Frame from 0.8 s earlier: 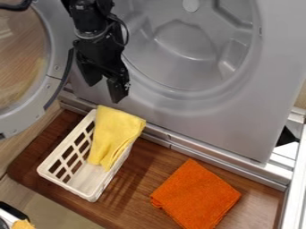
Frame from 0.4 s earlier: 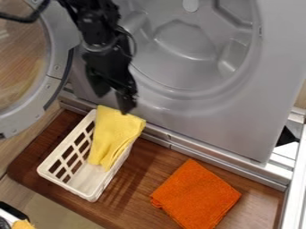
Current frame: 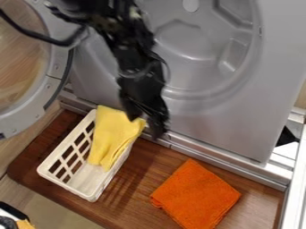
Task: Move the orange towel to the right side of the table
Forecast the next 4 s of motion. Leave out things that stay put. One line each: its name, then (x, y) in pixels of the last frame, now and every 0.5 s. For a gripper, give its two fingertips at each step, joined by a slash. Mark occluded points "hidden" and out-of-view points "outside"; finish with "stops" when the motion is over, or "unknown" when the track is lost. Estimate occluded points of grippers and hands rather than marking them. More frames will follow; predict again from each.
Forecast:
orange towel: (196, 196) (196, 196) (196, 196) (196, 197) (205, 197) (221, 199) (247, 210) (239, 209) (238, 208)
black robot gripper: (132, 120)/(156, 140) (164, 159)/(186, 184) (172, 175)/(193, 202) (180, 187)/(201, 215) (192, 188)/(213, 215) (210, 189)/(231, 217) (241, 204)/(261, 227) (233, 194)/(252, 226) (240, 173)/(262, 207)

